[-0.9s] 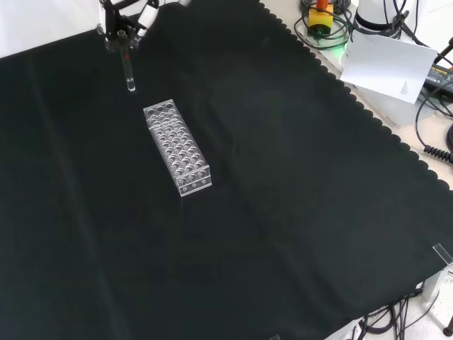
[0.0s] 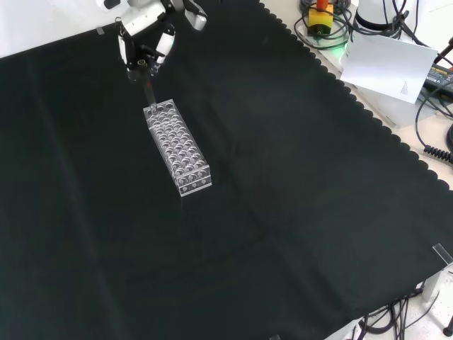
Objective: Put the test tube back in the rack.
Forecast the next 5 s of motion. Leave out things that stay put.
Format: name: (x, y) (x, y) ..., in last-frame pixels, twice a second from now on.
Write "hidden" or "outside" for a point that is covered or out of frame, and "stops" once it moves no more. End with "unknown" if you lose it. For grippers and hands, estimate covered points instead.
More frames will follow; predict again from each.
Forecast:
clear test tube: (148, 88) (148, 95) (147, 102) (150, 107) (153, 108) (154, 111) (155, 117) (157, 125) (160, 130) stops
robot's hand: (144, 68) (144, 78) (141, 82) (145, 87) (149, 90) (150, 92) (151, 99) (153, 108) (156, 114) (158, 114) (161, 113)

